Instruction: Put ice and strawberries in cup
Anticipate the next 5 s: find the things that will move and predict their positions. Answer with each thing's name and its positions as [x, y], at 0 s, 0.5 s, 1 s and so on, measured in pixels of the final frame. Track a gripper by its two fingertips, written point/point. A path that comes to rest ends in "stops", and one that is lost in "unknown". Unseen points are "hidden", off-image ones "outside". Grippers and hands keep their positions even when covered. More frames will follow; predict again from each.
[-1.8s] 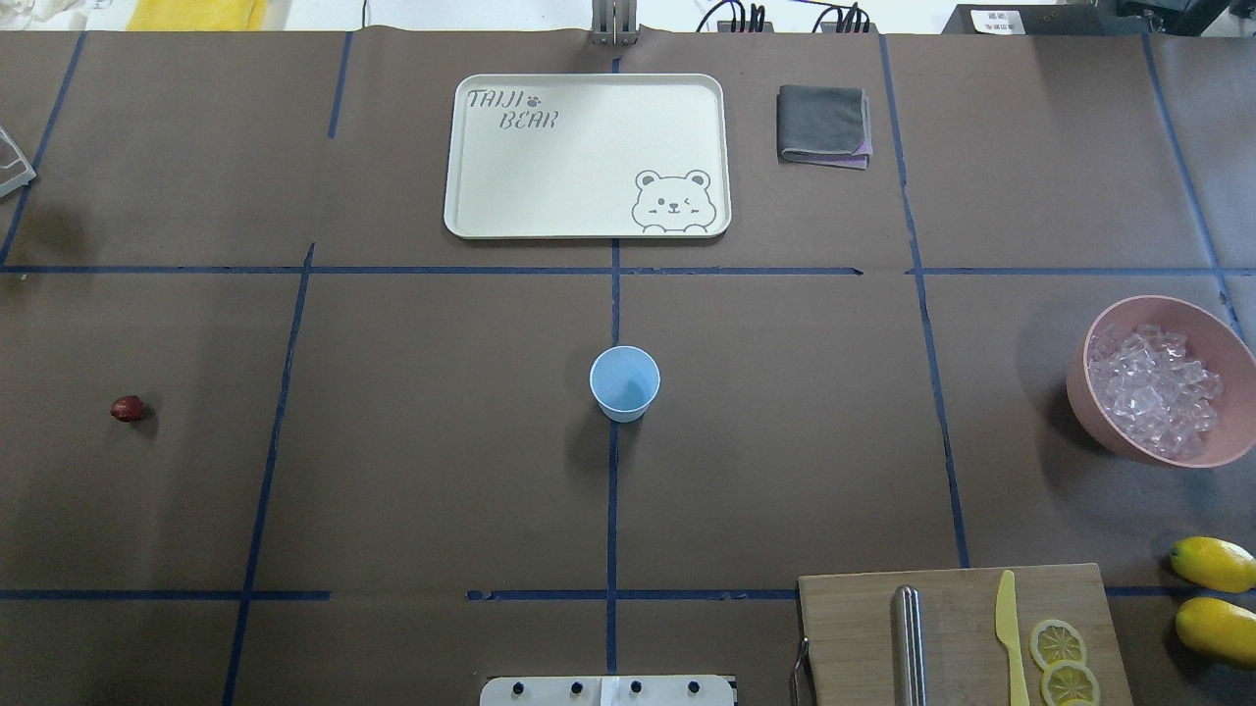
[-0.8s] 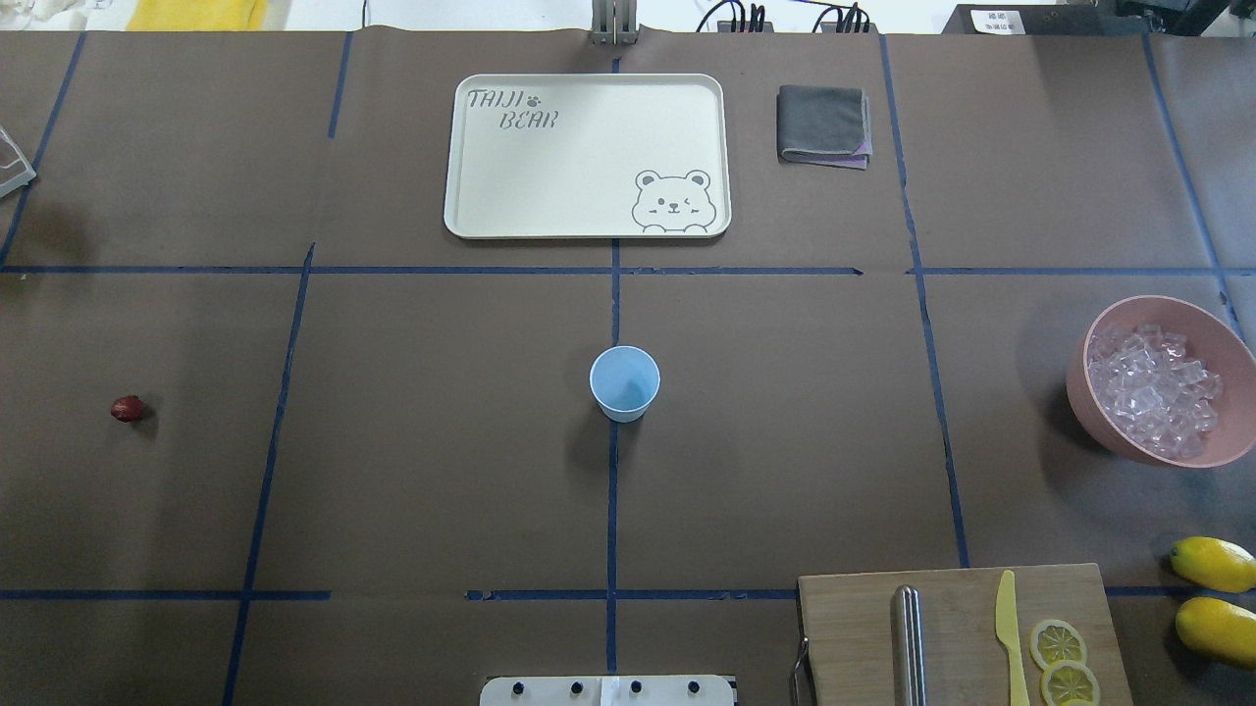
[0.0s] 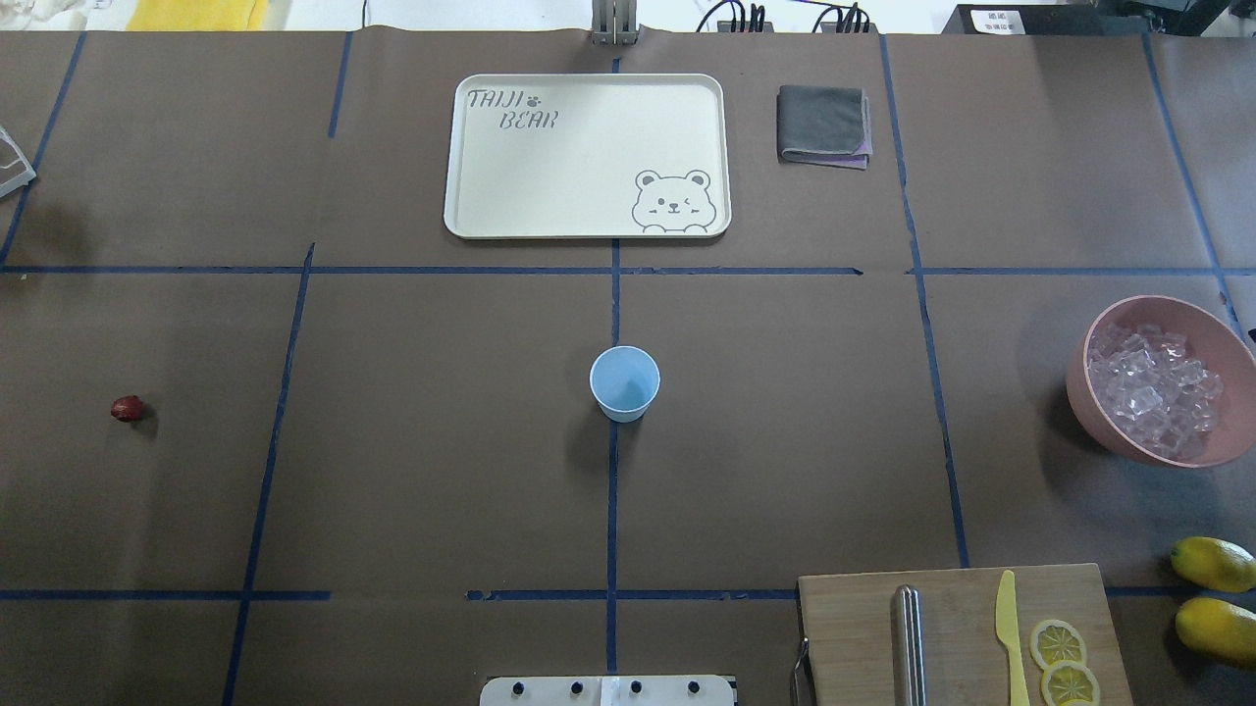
clear ice cube: [1180, 384] [1180, 384] [1180, 384] [1180, 384] [1179, 382] [1177, 378] [1176, 373] [1150, 339] [1032, 310] [805, 334] [624, 363]
right gripper: outside outside [1192, 386]/[1182, 372] [1184, 392]/[1174, 378] [1183, 392]/[1173, 378] [1182, 386]/[1172, 373] [1181, 381]/[1172, 367] [1155, 345]/[1146, 332] [1034, 318]/[1026, 302] [806, 342]/[800, 325] [624, 371]/[618, 353]

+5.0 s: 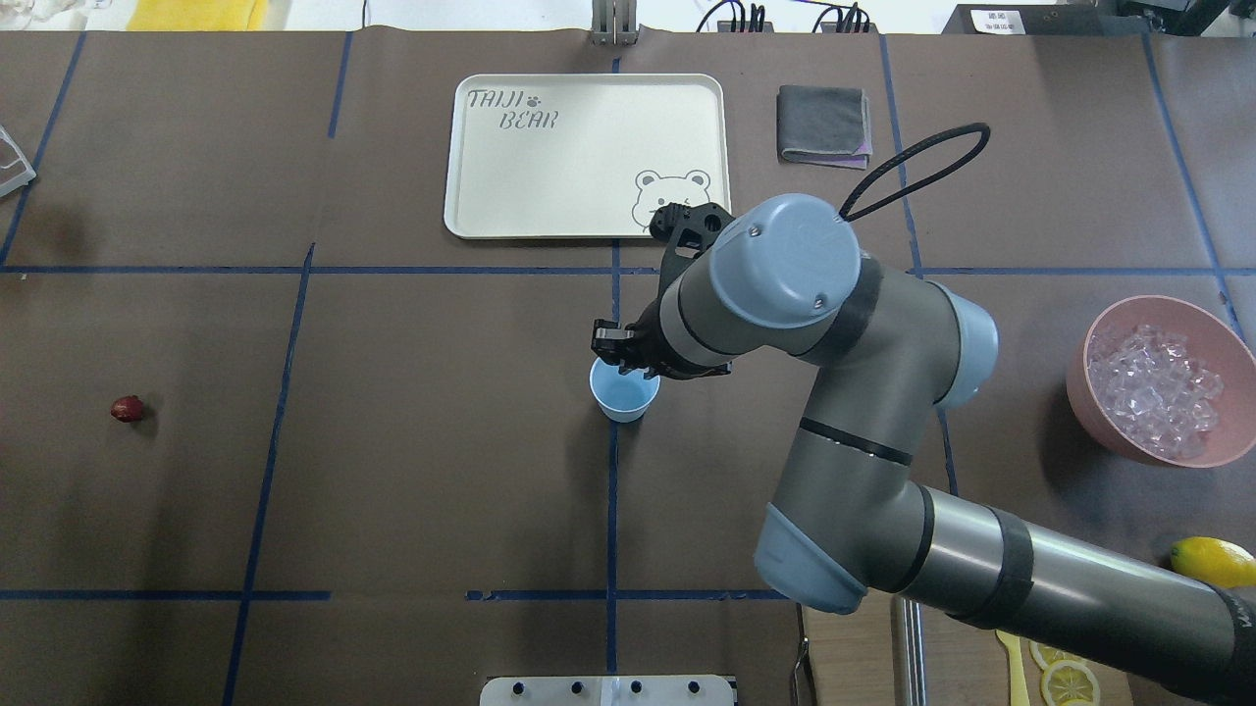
clear ice cube: [624, 363] [623, 371] [628, 390] stops
right gripper: [624, 371]/[618, 353] [621, 378]/[617, 362] [620, 380]/[616, 356] [654, 339]/[650, 314] [865, 304]/[866, 276] [984, 329]/[983, 306] [1086, 366]/[1081, 348] [1148, 388]/[1140, 373] [1137, 387]/[1130, 371] [1129, 396]/[1121, 380] [1127, 404]/[1119, 388]

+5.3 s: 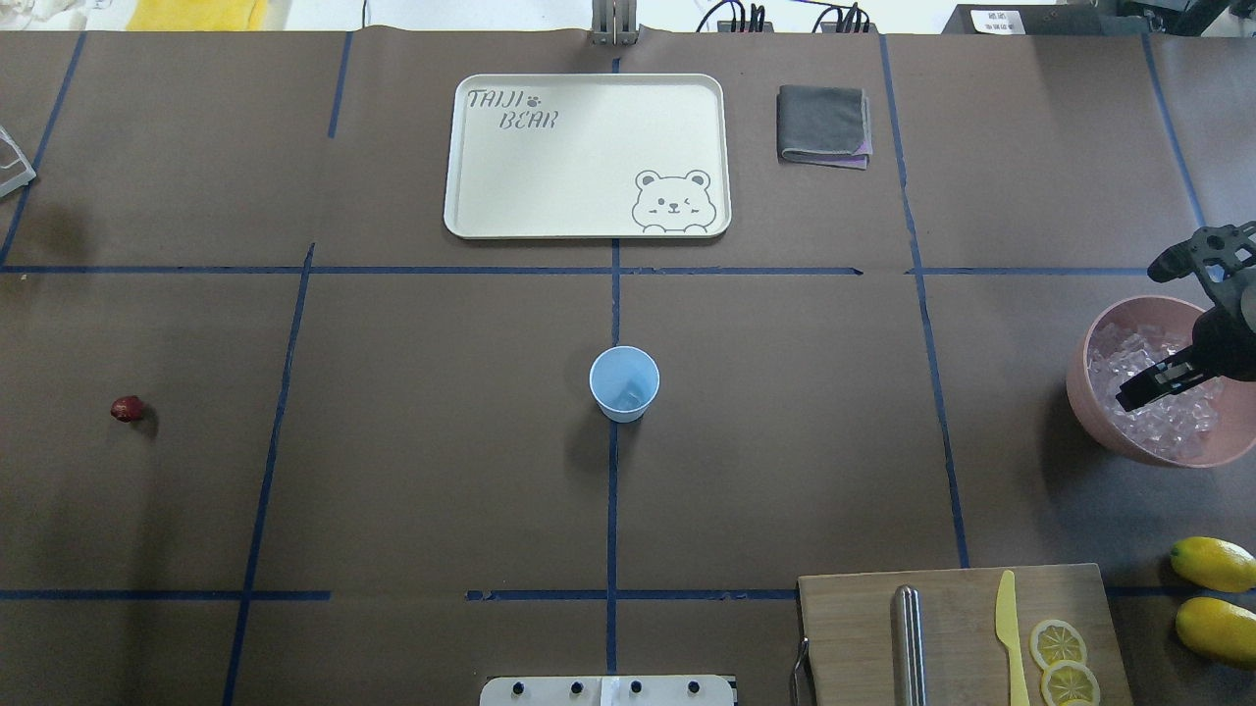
clear ice cube: [1128, 406] [1128, 406] [1128, 405] [1127, 402] [1031, 357] [846, 357] [661, 357] [630, 366] [620, 379] [617, 394] [616, 396]
right gripper: [1127, 408]/[1119, 392] [1127, 413]/[1117, 398] [1132, 411]/[1124, 397] [1130, 408]/[1123, 394] [1033, 365]/[1025, 349] [847, 365]/[840, 348] [662, 365]/[656, 347] [628, 372]/[624, 355] [618, 379]/[614, 358] [615, 384]/[611, 357] [669, 334]/[668, 305]

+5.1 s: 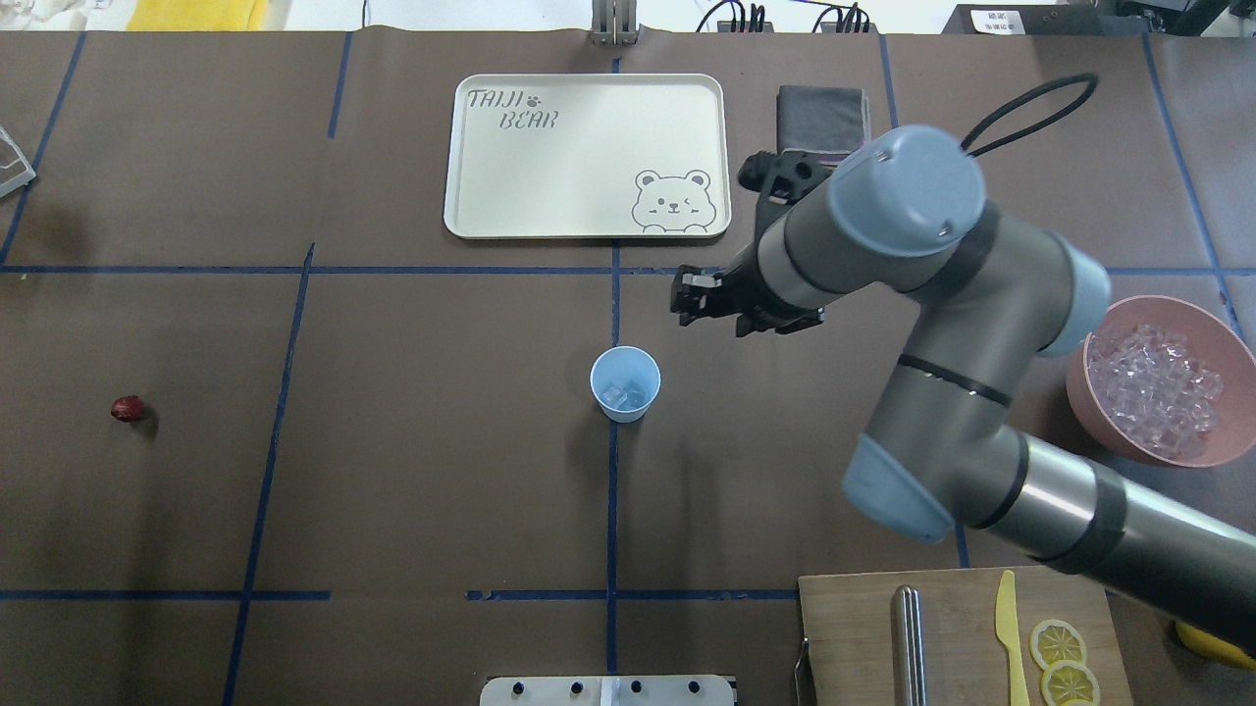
clear ice cube: [1132, 371] hidden [1132, 371] [1132, 371] [1132, 371] [1132, 371] [1132, 371] [1129, 364] [1080, 341] [906, 315] [752, 340]
right gripper: [685, 320]/[685, 290] [928, 278]/[930, 250] [1091, 329]/[1081, 314] [1125, 354]/[1113, 342] [1124, 365]/[1112, 353] [1126, 379]/[1114, 367] [1131, 380]/[1119, 369] [1132, 372]/[1121, 360] [1083, 349]/[1074, 336] [906, 323]/[900, 307] [753, 348]/[746, 331]

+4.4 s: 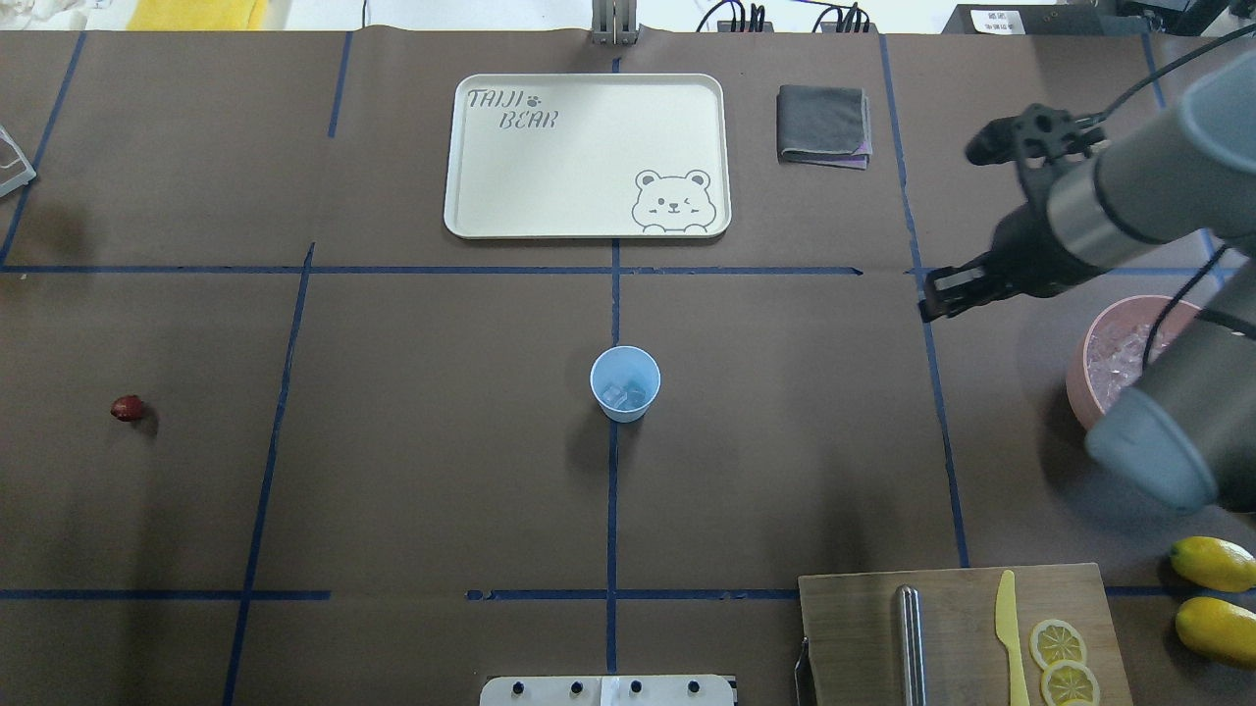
clear ice cube: [926, 312] [773, 337] [628, 362] [626, 373] stops
red strawberry: [128, 408] [128, 408] [128, 408] [128, 408] [128, 408] [128, 408] [128, 408] [128, 408] [128, 408] [128, 408] [212, 378]
left gripper: outside outside outside outside outside [33, 334]/[14, 310] [142, 363]/[133, 339] [152, 391]/[148, 367] [144, 413]/[143, 389] [135, 417]/[135, 397] [218, 388]/[219, 369]
right gripper: [926, 320]/[920, 304] [774, 345]/[767, 328] [629, 369]/[622, 351] [620, 373]/[615, 350] [635, 363]/[632, 334] [829, 249]/[827, 212] [1050, 246]/[1059, 211] [1129, 251]/[1140, 219] [1147, 255]/[1159, 223] [1153, 253]/[1165, 224] [1166, 250]/[1180, 219]

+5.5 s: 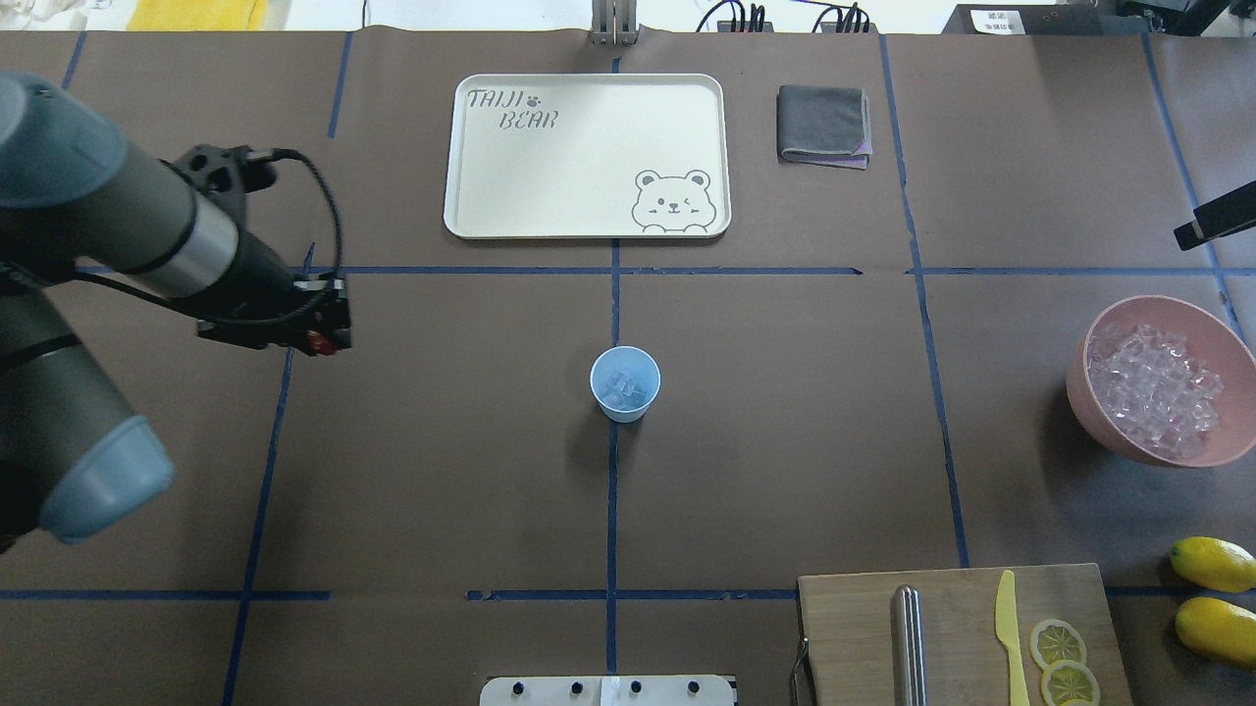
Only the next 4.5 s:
red strawberry: [320, 341] [538, 339] [609, 357] [623, 389] stops
left gripper: [326, 351]/[328, 331] [540, 351]/[546, 330] [611, 366]/[615, 345] [616, 378]/[622, 349] [462, 344]/[470, 315] [300, 308]/[311, 280] [118, 282]/[126, 255] outside outside outside

